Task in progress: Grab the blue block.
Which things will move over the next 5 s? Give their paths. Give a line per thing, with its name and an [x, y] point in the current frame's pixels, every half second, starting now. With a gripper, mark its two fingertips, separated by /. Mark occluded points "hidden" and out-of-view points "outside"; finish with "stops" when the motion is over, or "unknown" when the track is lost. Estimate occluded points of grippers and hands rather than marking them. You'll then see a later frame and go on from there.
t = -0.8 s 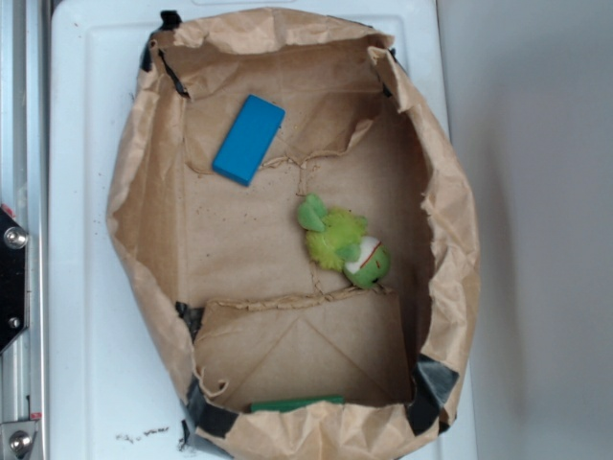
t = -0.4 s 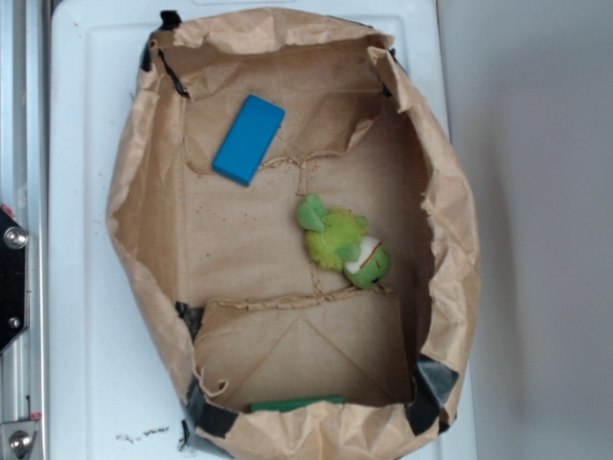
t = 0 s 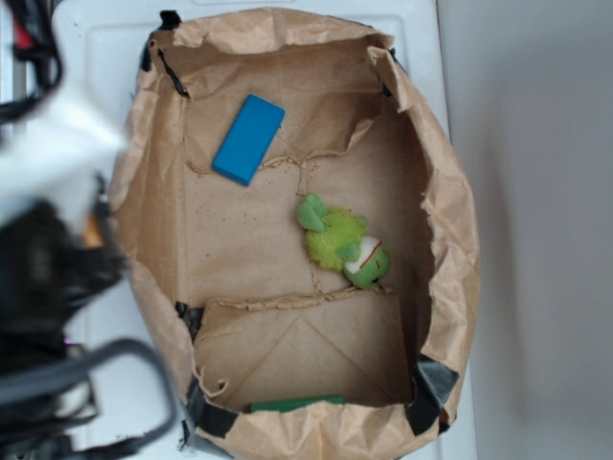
robot's right gripper: [4, 250]/[20, 404] [202, 215]/[267, 318] [246, 199]/[329, 274] [248, 198]/[331, 274] [277, 161]/[361, 213] [276, 98]/[356, 145] [278, 91]/[355, 140] [269, 87]/[344, 136] [199, 94]/[265, 149] [191, 94]/[257, 150] [214, 91]/[281, 139]

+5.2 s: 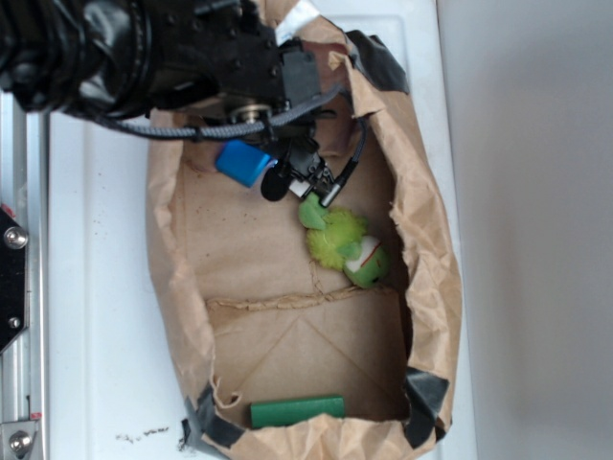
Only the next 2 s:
blue block: [253, 143] [244, 146] [236, 149] [237, 179] [238, 197]
robot's right gripper: [222, 93]/[287, 141] [233, 103]/[281, 140] [242, 103]/[286, 145] [248, 132]/[289, 188] [252, 183]/[278, 256]

